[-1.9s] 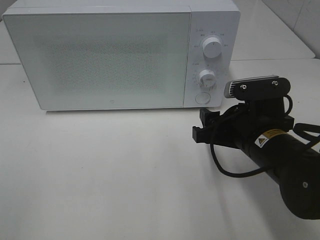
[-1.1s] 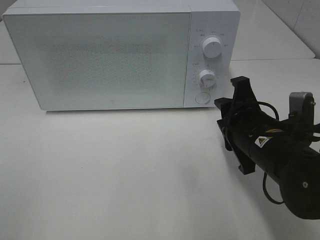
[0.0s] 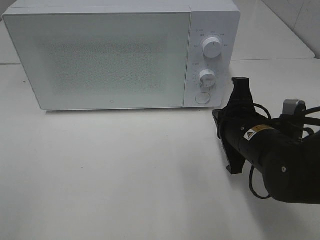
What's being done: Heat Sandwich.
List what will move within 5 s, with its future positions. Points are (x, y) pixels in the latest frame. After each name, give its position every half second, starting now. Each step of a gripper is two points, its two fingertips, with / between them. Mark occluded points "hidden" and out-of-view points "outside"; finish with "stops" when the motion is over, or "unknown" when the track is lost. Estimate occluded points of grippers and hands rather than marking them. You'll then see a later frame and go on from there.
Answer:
white microwave door: (103, 61) (103, 61) (103, 61) (103, 61) (103, 63) (102, 64) (80, 94) (60, 108) (56, 111) stops
right gripper: (214, 111)/(215, 115) (210, 106)/(211, 110) (206, 101)/(206, 105) (202, 97)/(202, 100) (201, 96)/(202, 99) (201, 95)/(202, 98) (201, 95)/(202, 98) (201, 95)/(202, 98) (200, 96)/(200, 99) (202, 101)/(202, 105) (196, 107)/(197, 111)

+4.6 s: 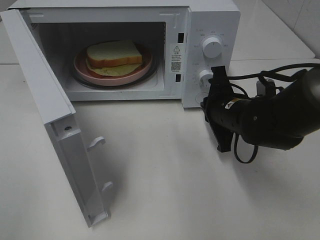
right gripper: (202, 103)/(203, 106) (194, 109)/(196, 113) (186, 115)/(189, 119) (178, 121)/(182, 126) (194, 126)/(197, 130) (210, 131)/(213, 134) (215, 140)/(217, 142) (208, 128)/(210, 130) (180, 113)/(183, 116) (152, 97)/(153, 104) (138, 82)/(137, 99)

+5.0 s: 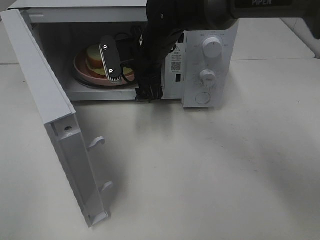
pink plate with sandwich: (113, 64) (113, 64) (113, 64) (113, 64) (114, 64) (120, 68) (122, 76) (121, 79) (125, 80) (140, 84) (168, 99)
right gripper: (138, 82)/(137, 99) (128, 71)/(127, 94) (127, 74)/(127, 92) (125, 79)/(125, 86) (125, 81)/(125, 86) (132, 85)/(133, 89) (137, 88)/(138, 92) (142, 91)/(144, 95) (151, 93)/(153, 98) (173, 98)/(174, 104) (202, 118)/(204, 123)

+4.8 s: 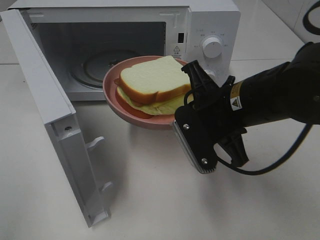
pink plate with sandwich: (156, 92) (186, 108) (232, 123) (271, 115) (304, 107) (314, 98) (319, 87) (319, 77) hidden hidden hidden
right gripper: (189, 109)/(191, 114) (221, 131)/(223, 137) (270, 151)/(272, 158) outside outside outside outside outside outside outside outside

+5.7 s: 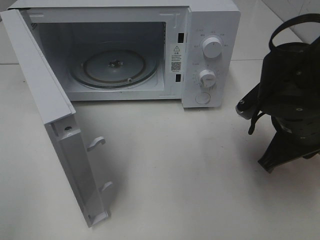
pink plate with sandwich: hidden (319, 148) (319, 151) stops
right gripper: (318, 133)/(315, 139) (306, 139)/(302, 144) (290, 146)/(285, 151) (286, 148)/(280, 153) (287, 147)/(275, 156) (290, 145)/(268, 159) (290, 144)/(266, 162) (296, 146)/(273, 154) outside outside outside

